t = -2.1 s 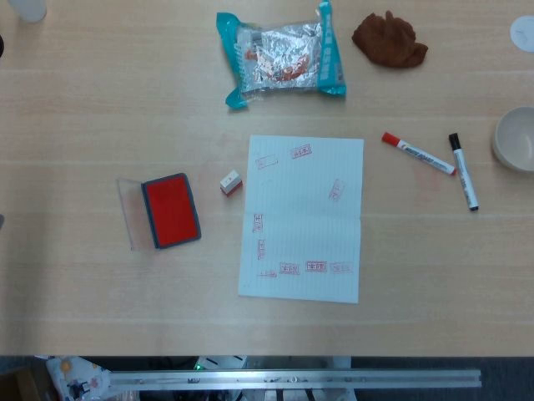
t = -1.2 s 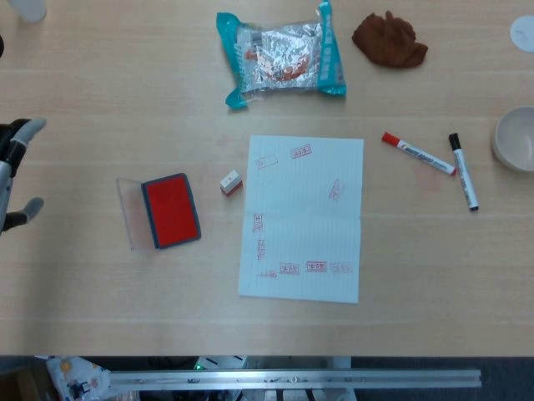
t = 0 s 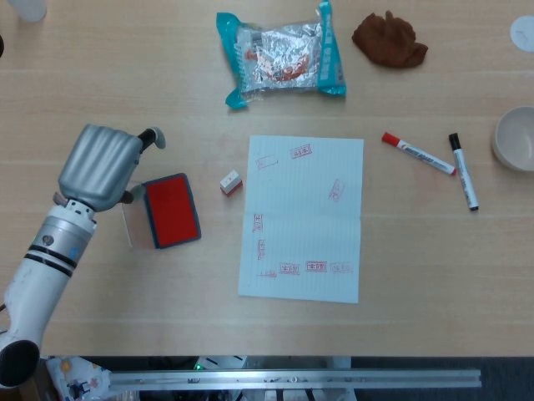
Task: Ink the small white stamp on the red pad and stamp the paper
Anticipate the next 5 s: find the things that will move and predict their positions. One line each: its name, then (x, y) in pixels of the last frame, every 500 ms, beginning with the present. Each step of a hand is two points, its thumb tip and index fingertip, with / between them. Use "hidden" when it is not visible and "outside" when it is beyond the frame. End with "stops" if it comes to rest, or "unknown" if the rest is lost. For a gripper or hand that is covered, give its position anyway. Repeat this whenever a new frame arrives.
small white stamp: (231, 183) (231, 183) (231, 183) (231, 183) (231, 183) (231, 182) (229, 177) stops
silver robot hand: (142, 190)/(161, 145) (175, 195)/(197, 153) (203, 197)/(226, 154) (228, 196)/(249, 146) (233, 197)/(253, 146) (228, 194)/(246, 142) (224, 185)/(241, 135) (222, 176)/(238, 129) (221, 178)/(237, 137) (226, 181)/(235, 154) (224, 181)/(234, 161)

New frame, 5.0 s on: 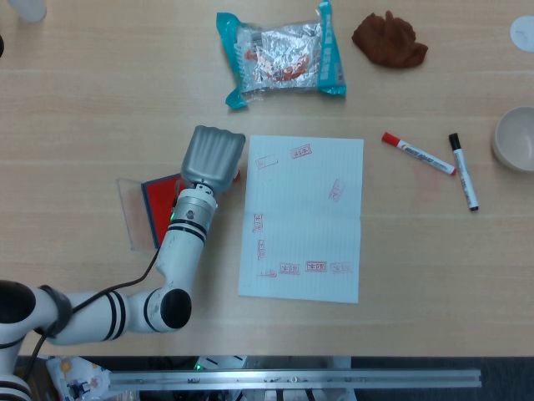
small white stamp: (229, 173) (229, 173) (230, 174) (232, 174) (231, 171) (197, 170) hidden hidden hidden hidden hidden
silver robot hand: (224, 181)/(234, 161) (224, 182)/(234, 164) (226, 183)/(235, 165) (226, 183)/(236, 165) (223, 180)/(233, 162) (188, 183)/(199, 165) (168, 208)/(182, 191) (164, 211)/(178, 193) (164, 211)/(177, 193) (167, 217)/(180, 199) (171, 220)/(184, 202)

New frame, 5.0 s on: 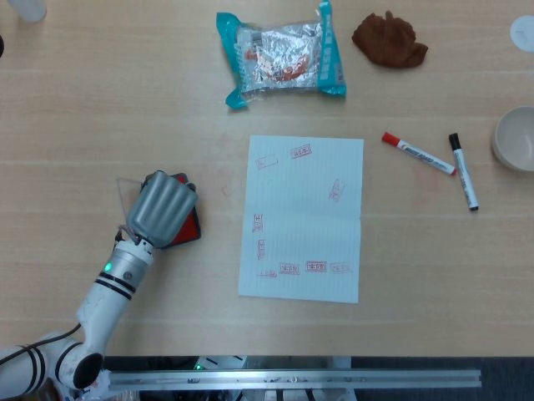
silver robot hand: (171, 220)/(184, 202) (175, 214)/(188, 198) (173, 212)/(187, 195) (174, 211)/(188, 194) (185, 210)/(201, 193) (239, 224)/(256, 207) (265, 246)/(284, 230) (274, 251)/(291, 236) stops

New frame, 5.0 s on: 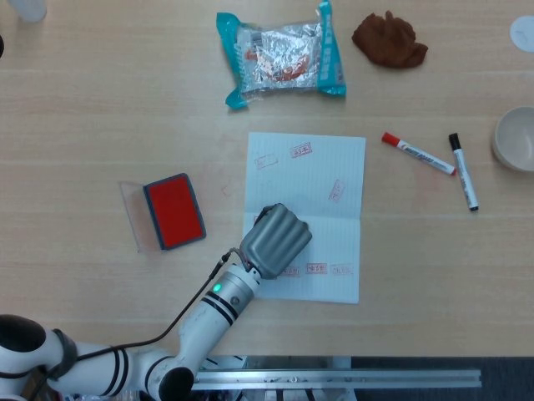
silver robot hand: (275, 248)/(292, 233) (276, 246)/(294, 231) (276, 246)/(294, 231) (267, 239)/(285, 224) (244, 226)/(261, 211) (224, 210)/(241, 194) (212, 198)/(229, 182) (210, 195)/(227, 173) (215, 195)/(232, 161) (148, 161)/(163, 120) (73, 171)/(81, 117)

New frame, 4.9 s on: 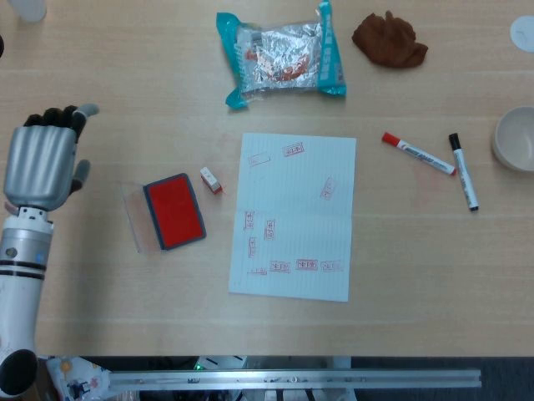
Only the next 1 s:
silver robot hand: (86, 164)/(96, 109) (19, 202)/(20, 145) (3, 222)/(0, 166)

